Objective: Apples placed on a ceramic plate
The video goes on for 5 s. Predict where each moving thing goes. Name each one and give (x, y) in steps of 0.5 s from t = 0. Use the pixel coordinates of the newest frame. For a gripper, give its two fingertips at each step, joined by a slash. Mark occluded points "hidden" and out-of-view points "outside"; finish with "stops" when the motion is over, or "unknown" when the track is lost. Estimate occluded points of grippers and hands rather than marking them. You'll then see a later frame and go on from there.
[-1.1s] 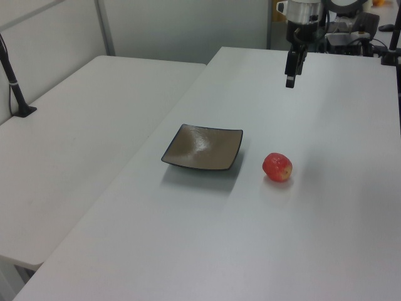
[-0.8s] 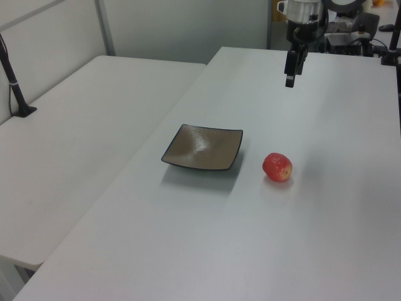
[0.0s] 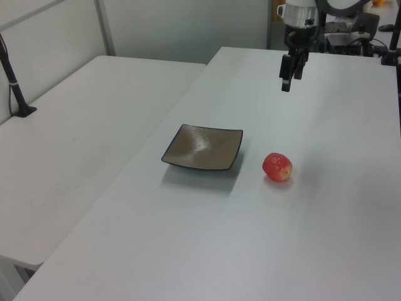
red apple: (278, 167) (278, 167) (278, 167) (278, 167) (277, 165) (260, 147) (237, 131) (211, 134) (190, 140) (203, 149) (207, 149)
gripper: (297, 80)/(286, 91) (292, 105)/(273, 115) (291, 138)/(272, 150) (290, 155)/(272, 170) (284, 159)/(271, 169) (265, 138)/(252, 146) (242, 124)/(229, 130) (238, 126)/(220, 136) (236, 122)/(218, 132) (255, 110)/(241, 125) (277, 91)/(267, 106)

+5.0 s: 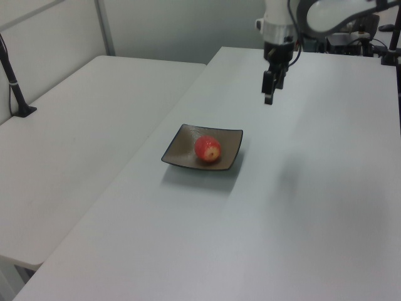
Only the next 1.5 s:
gripper: (279, 90)/(269, 104) (291, 84)/(281, 96) (294, 74)/(284, 85) unknown

